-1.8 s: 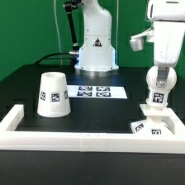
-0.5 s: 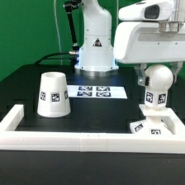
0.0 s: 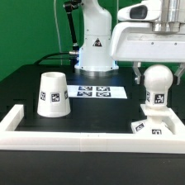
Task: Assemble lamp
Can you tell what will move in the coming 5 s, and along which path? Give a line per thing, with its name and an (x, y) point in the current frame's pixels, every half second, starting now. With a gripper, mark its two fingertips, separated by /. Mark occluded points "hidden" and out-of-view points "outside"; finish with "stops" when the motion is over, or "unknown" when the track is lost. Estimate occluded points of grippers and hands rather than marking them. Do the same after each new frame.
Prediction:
white lamp bulb: (158, 86) (157, 85) (157, 86) (157, 87) (159, 87) (161, 88) (161, 88) (160, 88) stops
gripper: (144, 83)/(171, 83) (144, 81)/(172, 84) (149, 79)/(173, 85) (149, 79)/(176, 86) (148, 81)/(183, 84) (146, 84)/(179, 83) (146, 87)/(172, 82) (154, 89)/(168, 83) (167, 92)/(165, 84) (167, 92)/(159, 84) (162, 92)/(158, 85)

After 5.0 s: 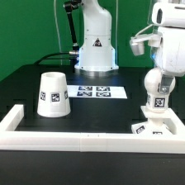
gripper: (162, 92)/(158, 85) (151, 90)/(165, 86) (148, 89)/(171, 87) (144, 87)/(173, 89) (143, 86)/(172, 91) (145, 85)/(169, 92) (151, 84)/(164, 93) (153, 84)/(169, 94) (150, 87)/(180, 92) (147, 89)/(182, 91) (147, 92)/(181, 89)

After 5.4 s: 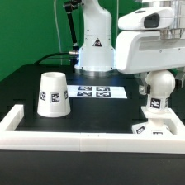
gripper: (148, 93)/(174, 88) (154, 94)/(168, 87) (159, 92)/(163, 85) (159, 93)/(162, 87) (152, 92)/(168, 88) (146, 90)/(172, 89) (143, 89)/(172, 91) (144, 85)/(171, 91) (148, 85)/(167, 93) (153, 84)/(163, 94) (156, 84)/(161, 94)

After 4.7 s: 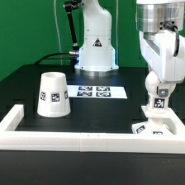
white lamp bulb: (160, 90) (157, 90) (157, 90) (155, 88) (151, 87) stops
white square lamp base: (156, 124) (153, 124) (153, 124) (151, 122) (148, 121) stops
gripper: (155, 84)/(162, 94) (159, 83)/(162, 94) (159, 82)/(164, 95) (157, 75)/(173, 88) (154, 78)/(171, 92) (145, 62)/(170, 73) (103, 61)/(125, 67) (95, 71)/(118, 77) (88, 73)/(116, 77) (69, 73)/(96, 76) (57, 71)/(84, 74)

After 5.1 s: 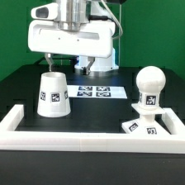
white conical lamp shade: (54, 95) (54, 95) (55, 96) (60, 94) (67, 90) (95, 64) (105, 46) (113, 47) (134, 48) (155, 49) (153, 65)
gripper: (55, 72)/(82, 75) (52, 79)/(79, 82) (58, 85)/(76, 87) (68, 86)/(69, 86) (75, 85)/(77, 85) (113, 54)/(115, 54) (119, 36)/(121, 36) (127, 29)/(129, 29) (157, 20)/(159, 20) (172, 36)/(174, 36) (171, 55)/(174, 55)

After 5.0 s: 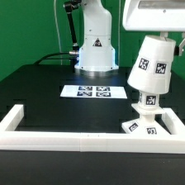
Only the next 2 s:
white square lamp base: (147, 121) (147, 122) (141, 121) (135, 120) (134, 120)
white conical lamp shade: (153, 65) (153, 79) (146, 84) (138, 89) (136, 90)
gripper: (171, 55)/(174, 55) (171, 69)/(174, 69) (168, 71)/(176, 72) (153, 67)/outside (148, 57)/(183, 60)

